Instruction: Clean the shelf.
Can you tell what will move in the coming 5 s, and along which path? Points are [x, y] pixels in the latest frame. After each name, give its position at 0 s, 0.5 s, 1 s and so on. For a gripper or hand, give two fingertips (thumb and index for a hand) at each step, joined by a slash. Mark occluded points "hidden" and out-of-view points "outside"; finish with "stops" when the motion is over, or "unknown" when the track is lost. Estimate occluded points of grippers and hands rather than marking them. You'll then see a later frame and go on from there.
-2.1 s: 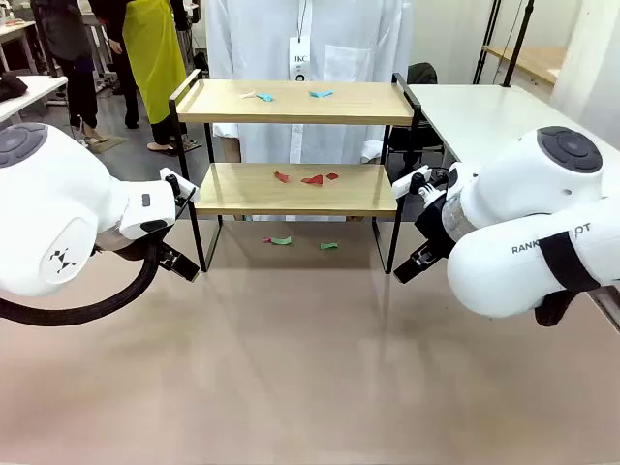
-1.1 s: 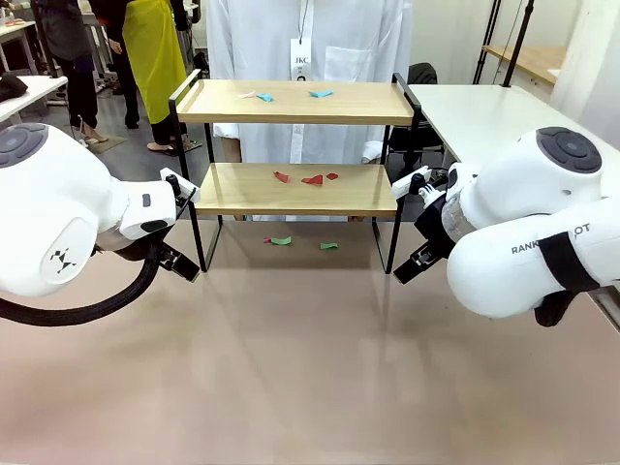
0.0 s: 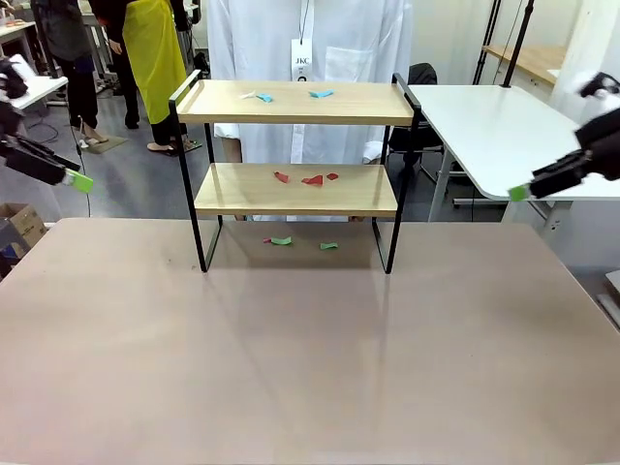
teal microfiber duster: hidden hidden hidden hidden hidden hidden hidden hidden [192, 144] [161, 125] [164, 120]
hand on the left: [244, 201]/[239, 218] [244, 201]/[240, 218] [244, 201]/[240, 218] [244, 201]/[240, 218] [244, 201]/[239, 218] [244, 201]/[239, 218] [244, 201]/[240, 218] [224, 186]/[219, 197] [170, 147]/[162, 152] [139, 125]/[128, 130] [146, 128]/[134, 133]
hand on the right: [351, 205]/[349, 220] [351, 205]/[349, 220] [351, 205]/[349, 220] [351, 205]/[349, 220] [351, 205]/[349, 220] [351, 205]/[349, 220] [351, 205]/[349, 220] [350, 205]/[348, 220] [349, 205]/[347, 220] [355, 205]/[353, 219] [368, 203]/[366, 218]
robot's left gripper: [94, 189]/[81, 172] [69, 204]/[68, 192] [65, 194]/[65, 182] [38, 176]/[42, 166] [18, 168]/[28, 155] [14, 168]/[25, 151] stops
robot's right gripper: [530, 177]/[505, 192] [552, 192]/[533, 206] [549, 190]/[530, 205] [567, 168]/[558, 183] [575, 167]/[569, 179] [579, 161]/[572, 173] stops

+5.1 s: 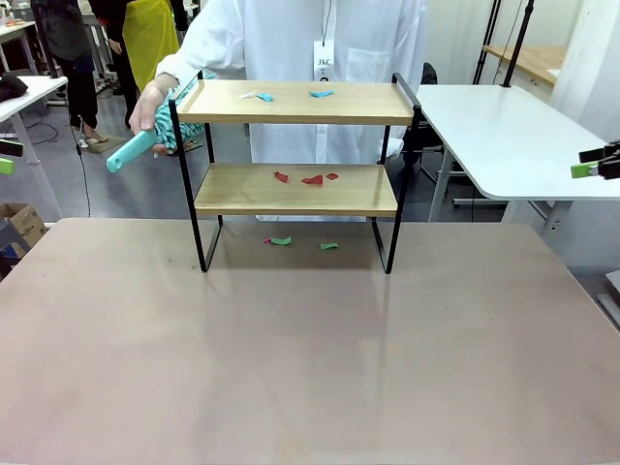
teal microfiber duster: [165, 119] [161, 109] [157, 107] [155, 110] [155, 113] [155, 114] [154, 116] [153, 116] [150, 116] [144, 116] [137, 117]
hand on the left: [147, 129]/[136, 134] [142, 119]/[131, 125] [136, 119]/[125, 126] [135, 124]/[124, 131] [136, 127]/[124, 134] [136, 128]/[124, 135] [136, 129]/[123, 135] [134, 129]/[120, 135] [130, 128]/[116, 133] [119, 123]/[109, 128] [122, 125]/[117, 132]
hand on the right: [371, 202]/[369, 218] [361, 204]/[358, 219] [351, 205]/[349, 220] stops
robot's left gripper: [13, 169]/[23, 151] [13, 169]/[23, 151] [2, 103]/[4, 91] [24, 84]/[3, 78] [100, 114]/[63, 106] [110, 126]/[72, 116] [138, 147]/[94, 134] [138, 163]/[118, 157] [135, 164]/[111, 156] [115, 159]/[109, 158] [108, 161]/[101, 159]

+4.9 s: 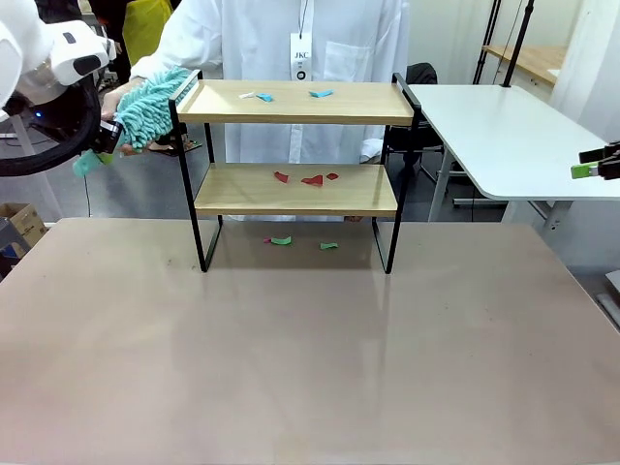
teal microfiber duster: [138, 116] [137, 119] [124, 123] [78, 136] [59, 194] [68, 257] [67, 277] stops
hand on the left: [107, 117]/[103, 124] [183, 155]/[177, 166] [235, 185]/[229, 201] [246, 196]/[243, 216] [246, 197]/[244, 217] [245, 197]/[243, 216] [252, 185]/[247, 202] [269, 156]/[261, 169] [278, 149]/[271, 162] [281, 153]/[275, 167] [284, 153]/[277, 168]
hand on the right: [348, 205]/[346, 220] [348, 205]/[347, 220] [349, 205]/[348, 220] [349, 205]/[348, 220] [349, 205]/[347, 220] [349, 205]/[347, 220] [349, 205]/[347, 220] [349, 205]/[348, 220] [356, 205]/[354, 220] [364, 205]/[362, 220] [368, 204]/[366, 219]
robot's left gripper: [109, 159]/[103, 158] [110, 162]/[104, 161] [110, 163]/[103, 161] [12, 153]/[5, 149] outside outside outside stops

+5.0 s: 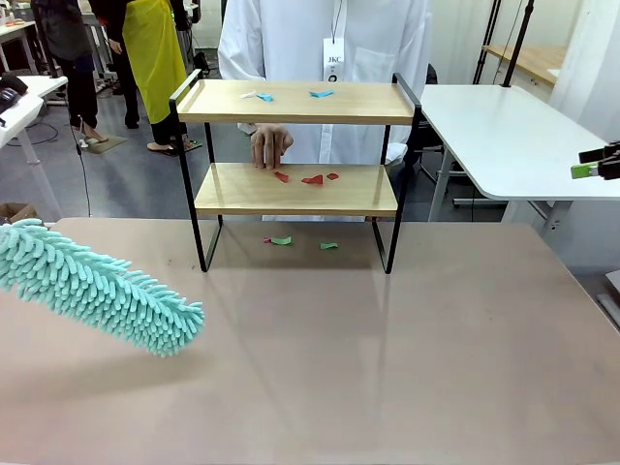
teal microfiber duster: [66, 275] [136, 266] [237, 226] [298, 200] [310, 209] [337, 209] [357, 191] [367, 179] [364, 181] [362, 188] [360, 192]
hand on the left: [284, 153]/[277, 168] [283, 153]/[277, 168] [282, 151]/[277, 167] [281, 163]/[274, 175] [250, 192]/[244, 208] outside outside outside outside outside outside
robot's left gripper: outside outside [108, 235]/[109, 232] [230, 238]/[225, 236] [235, 243]/[230, 242] [294, 255]/[286, 254] [343, 239]/[334, 241] [373, 225]/[364, 227] [378, 227]/[371, 229] [388, 241]/[381, 244] [388, 245]/[380, 248]

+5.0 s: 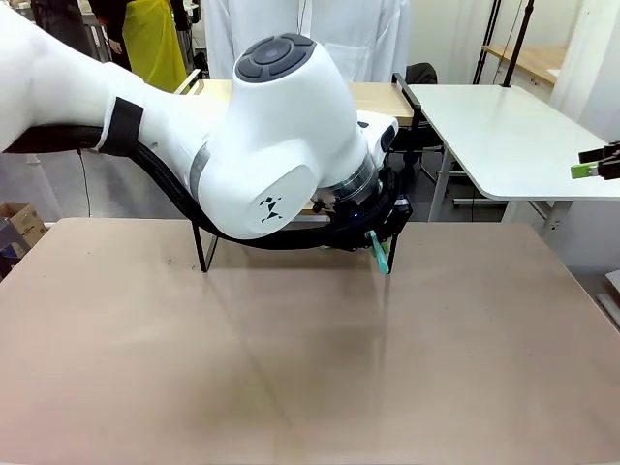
teal microfiber duster: [360, 192] [312, 191] [264, 191] [232, 186] [216, 183] [220, 183] [241, 180] [248, 195] [218, 237] [188, 278] [168, 315]
robot's left gripper: [388, 245]/[380, 248] [359, 246]/[352, 249] [285, 250]/[278, 252] [214, 250]/[206, 251] [204, 237]/[196, 237] [211, 240]/[203, 240] [220, 229]/[212, 228] [192, 237]/[186, 235] [146, 238]/[144, 235] [64, 248]/[64, 242] [56, 296]/[59, 290]

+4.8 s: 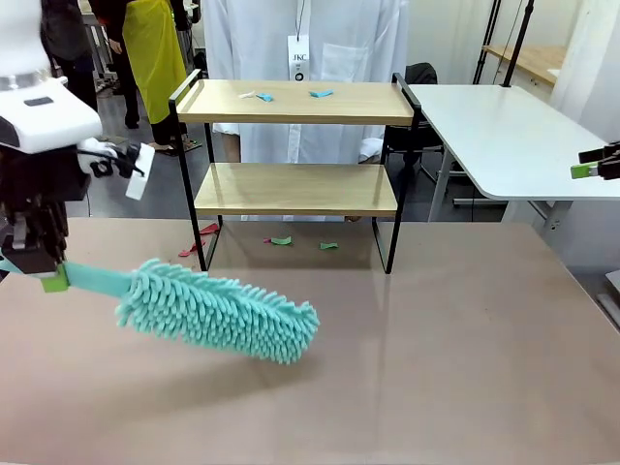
teal microfiber duster: [176, 303] [159, 328] [157, 328] [157, 328] [157, 328] [157, 328] [157, 328] [157, 328] [174, 324] [244, 317] [303, 293]
hand on the right: [348, 205]/[346, 220] [348, 205]/[346, 220] [342, 204]/[340, 219] [314, 200]/[311, 215] [285, 196]/[281, 212] [263, 218]/[266, 232] [264, 218]/[266, 232] [263, 219]/[265, 233] [263, 219]/[265, 233] [265, 212]/[265, 227] [319, 201]/[316, 217]
robot's left gripper: [56, 286]/[58, 279] [31, 302]/[35, 296] [35, 303]/[39, 296] [35, 303]/[39, 296] [35, 303]/[39, 296] [35, 303]/[39, 296] [35, 303]/[39, 296] [35, 303]/[39, 296] [35, 303]/[39, 296] [128, 316]/[130, 311] [228, 322]/[224, 317]

